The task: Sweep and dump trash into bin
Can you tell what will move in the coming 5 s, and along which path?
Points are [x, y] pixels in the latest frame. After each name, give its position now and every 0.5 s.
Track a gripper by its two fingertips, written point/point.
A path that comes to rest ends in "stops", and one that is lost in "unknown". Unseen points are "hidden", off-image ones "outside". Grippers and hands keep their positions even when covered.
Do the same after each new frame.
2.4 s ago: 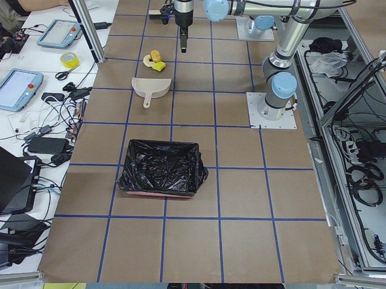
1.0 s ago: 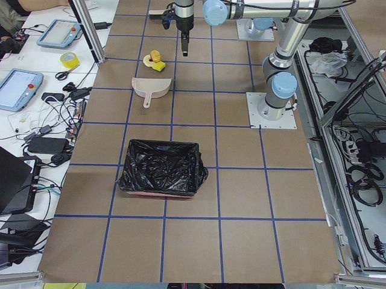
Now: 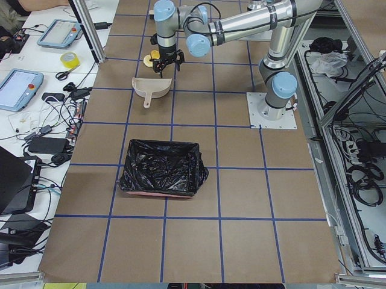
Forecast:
beige brush with black bristles: [163, 13] [163, 13] [163, 13] [163, 13] [163, 13] [163, 13] [162, 13] [160, 15] [159, 27] [160, 35] [160, 43]
robot's left gripper: [160, 78]/[176, 72] [148, 88]/[166, 88] [141, 94]/[159, 94] [138, 96]/[156, 97] [138, 98]/[155, 99] [137, 100]/[154, 101] [139, 102]/[155, 101] [141, 102]/[154, 102] [145, 103]/[151, 103] stops
robot's right gripper: [177, 0]/outside [178, 9]/[176, 2] [180, 14]/[178, 8] [180, 14]/[179, 9] [180, 14]/[179, 10] [180, 13]/[179, 11] [179, 12]/[178, 10] [176, 17]/[176, 15] [177, 29]/[177, 27] [178, 39]/[178, 37] [179, 46]/[179, 43]

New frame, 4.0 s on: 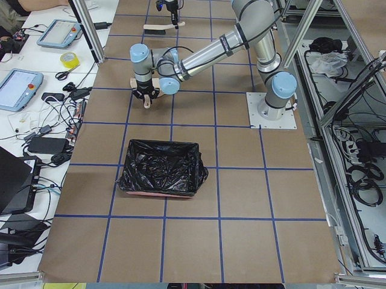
beige dustpan: [150, 89] [150, 88] [150, 88] [150, 87] [150, 87] [150, 87] [150, 87] [150, 87] [152, 89] [155, 92] [158, 97]
beige brush with black bristles: [159, 28] [160, 36] [160, 43] [160, 49] hidden hidden hidden hidden hidden hidden [163, 15]
golden oval bread roll: hidden hidden hidden hidden hidden hidden [153, 80] [153, 80] [154, 83] [155, 86] [158, 92]
robot's left gripper: [145, 103]/[151, 103] [145, 103]/[151, 103] [145, 103]/[151, 103] [145, 100]/[151, 100] [145, 100]/[151, 100] [145, 100]/[150, 100] [144, 100]/[150, 100] [144, 99]/[150, 99] [144, 98]/[150, 99] [141, 98]/[147, 99] [143, 110]/[149, 112]
robot's right gripper: [177, 30]/[177, 28] [178, 40]/[179, 37] [179, 47]/[179, 44] [178, 55]/[179, 52] [177, 64]/[178, 61] [178, 74]/[179, 72] [180, 81]/[181, 79] [182, 76]/[183, 74] [181, 61]/[182, 58] [181, 34]/[181, 32] [182, 16]/[182, 14]

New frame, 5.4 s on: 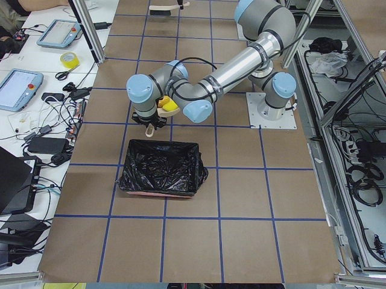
beige dustpan: [163, 108] [171, 139] [174, 162] [167, 169] [160, 173] [153, 172] [150, 175] [153, 171] [157, 161] [160, 132] [154, 106]
pale curved croissant: hidden hidden hidden hidden [148, 157] [145, 156] [157, 158] hidden hidden [145, 159] [145, 159]
golden oval bread roll: [163, 101] [167, 134] [169, 158] [166, 161] [162, 163] [160, 161] [171, 163] stops
yellow sponge piece: [170, 106] [176, 141] [178, 166] [170, 172] [163, 175] [160, 173] [170, 170] [168, 176] [166, 182] stops
robot's left gripper: [150, 130]/[157, 131] [153, 157]/[161, 160] [143, 184]/[150, 189] [128, 183]/[134, 189] [121, 180]/[127, 186] [114, 172]/[118, 179] [115, 170]/[119, 177] [121, 165]/[125, 171] [123, 159]/[128, 165] [125, 137]/[131, 142] [124, 111]/[131, 115]
robot's right gripper: [182, 10]/[182, 8] [182, 11]/[182, 9] [181, 13]/[181, 11] [181, 14]/[181, 12] [181, 15]/[181, 12] [181, 10]/[181, 2] outside outside outside stops

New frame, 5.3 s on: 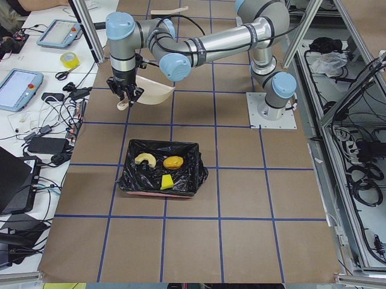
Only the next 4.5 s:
robot's left gripper: [124, 100]/[131, 102] [132, 99]/[138, 100] [138, 100]/[144, 101] [141, 102]/[146, 103] [140, 104]/[146, 105] [138, 104]/[145, 105] [134, 99]/[146, 100] [134, 80]/[148, 79] [149, 61]/[164, 53] [169, 46]/[178, 35]

